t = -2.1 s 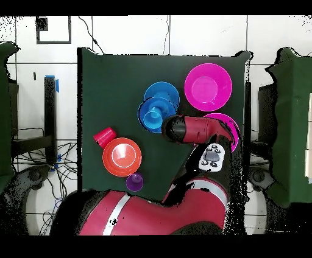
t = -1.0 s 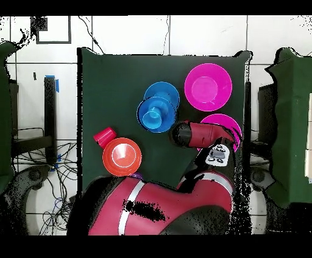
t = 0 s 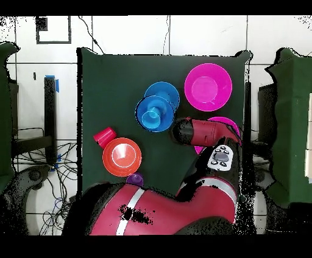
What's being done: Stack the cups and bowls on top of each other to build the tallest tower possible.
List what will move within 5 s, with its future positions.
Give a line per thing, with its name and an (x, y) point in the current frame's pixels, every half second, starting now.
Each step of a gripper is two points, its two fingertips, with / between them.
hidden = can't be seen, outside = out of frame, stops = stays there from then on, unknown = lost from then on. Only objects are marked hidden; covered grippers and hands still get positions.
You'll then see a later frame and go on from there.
large pink bowl: (217, 140) (215, 139) (215, 132) (211, 123) (200, 117) (184, 111) (172, 109) (161, 110) (154, 113) (154, 117) (158, 122)
gripper: (201, 126)/(201, 126) (203, 123)/(203, 123) (206, 112)/(206, 112) (203, 100)/(203, 100) (189, 93)/(189, 93) (172, 89)/(172, 89) (153, 88)/(153, 88) (137, 92)/(137, 92) (132, 95)/(132, 95) (135, 101)/(135, 101) (141, 107)/(141, 107)

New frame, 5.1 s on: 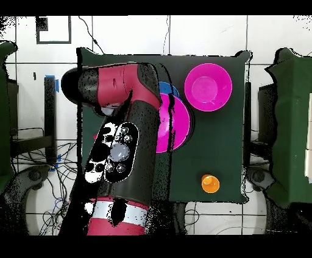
large pink bowl: (159, 123) (159, 124) (156, 127) (156, 127) (158, 123) (157, 120) (155, 118) (152, 118) (150, 116) (151, 114) (153, 113)
gripper: (142, 108)/(142, 108) (142, 109)/(142, 109) (138, 111)/(138, 111) (140, 112)/(140, 112) (143, 105)/(143, 105) (142, 101)/(142, 101) (141, 99)/(141, 99) (137, 99)/(137, 99) (134, 96)/(134, 96) (135, 95)/(135, 95) (136, 95)/(136, 95)

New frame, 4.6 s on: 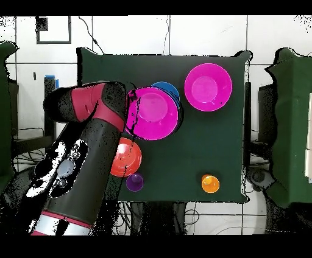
large pink bowl: (152, 113) (154, 113) (154, 113) (158, 112) (166, 110) (167, 109) (165, 103) (165, 96) (163, 88) (163, 83) (165, 80)
blue bowl: hidden hidden hidden hidden hidden hidden hidden (160, 113) (162, 108) (162, 104) (162, 102)
gripper: (135, 95)/(135, 95) (137, 95)/(137, 95) (137, 95)/(137, 95) (139, 94)/(139, 94) (152, 91)/(152, 91) (153, 90)/(153, 90) (150, 85)/(150, 85) (149, 78)/(149, 78) (147, 72)/(147, 72) (146, 66)/(146, 66) (146, 65)/(146, 65)

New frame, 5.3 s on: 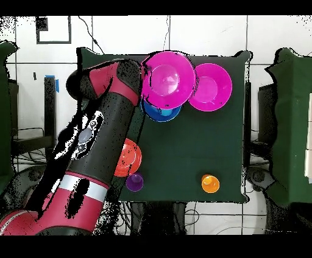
large pink bowl: (166, 80) (164, 76) (163, 74) (164, 81) (165, 94) (160, 94) (157, 93) (155, 85) (152, 78) (151, 77) (148, 73)
blue bowl: (161, 102) (162, 100) (163, 100) (164, 105) (166, 109) (165, 109) (166, 109) (164, 106) (161, 100) stops
gripper: (148, 65)/(148, 65) (147, 63)/(147, 63) (146, 55)/(146, 55) (148, 62)/(148, 62) (154, 74)/(154, 74) (151, 74)/(151, 74) (148, 71)/(148, 71) (145, 65)/(145, 65) (140, 58)/(140, 58) (139, 59)/(139, 59) (137, 55)/(137, 55)

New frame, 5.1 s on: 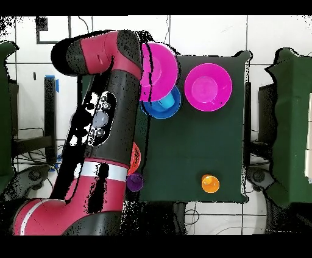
large pink bowl: (148, 72) (143, 64) (140, 64) (139, 67) (136, 70) (135, 72) (131, 77) (126, 90) (132, 94) (147, 93) (157, 94)
light blue cup: (164, 99) (161, 107) (162, 103) (163, 103) (163, 103) (163, 103) (163, 103) (163, 103) (163, 103) hidden hidden
gripper: (135, 52)/(135, 52) (129, 42)/(129, 42) (128, 44)/(128, 44) (127, 46)/(127, 46) (125, 49)/(125, 49) (123, 51)/(123, 51) (119, 55)/(119, 55) (114, 68)/(114, 68) (122, 72)/(122, 72) (138, 71)/(138, 71) (146, 72)/(146, 72)

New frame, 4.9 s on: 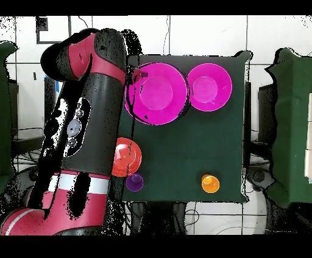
large pink bowl: (156, 93) (159, 97) (162, 98) (162, 98) (163, 89) (165, 86) (171, 87) (171, 89) (168, 95) (165, 99) (162, 100)
gripper: (145, 72)/(145, 72) (148, 75)/(148, 75) (151, 76)/(151, 76) (152, 77)/(152, 77) (151, 68)/(151, 68) (152, 64)/(152, 64) (158, 65)/(158, 65) (159, 68)/(159, 68) (157, 72)/(157, 72) (155, 79)/(155, 79) (152, 79)/(152, 79)

